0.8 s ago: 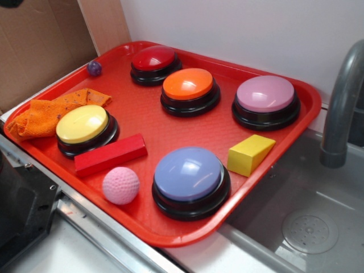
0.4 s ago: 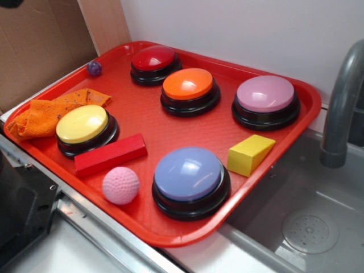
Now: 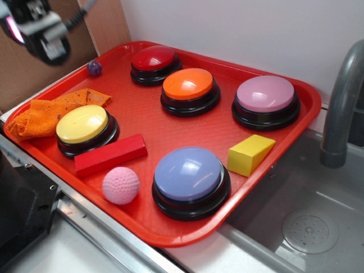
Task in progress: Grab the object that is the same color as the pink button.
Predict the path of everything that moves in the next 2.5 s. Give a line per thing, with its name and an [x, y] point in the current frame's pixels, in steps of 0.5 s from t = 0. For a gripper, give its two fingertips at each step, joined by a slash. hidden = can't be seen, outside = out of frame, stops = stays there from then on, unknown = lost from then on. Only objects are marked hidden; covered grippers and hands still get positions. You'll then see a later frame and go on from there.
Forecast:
pink dimpled ball: [121, 185] [121, 185] [121, 185] [122, 184] [117, 180] [110, 118]
robot's right gripper: [31, 39]/[56, 51] [91, 113]/[113, 133] [102, 154]/[120, 178] [108, 177]/[126, 205] [109, 176]/[122, 194] [97, 95]/[113, 106]

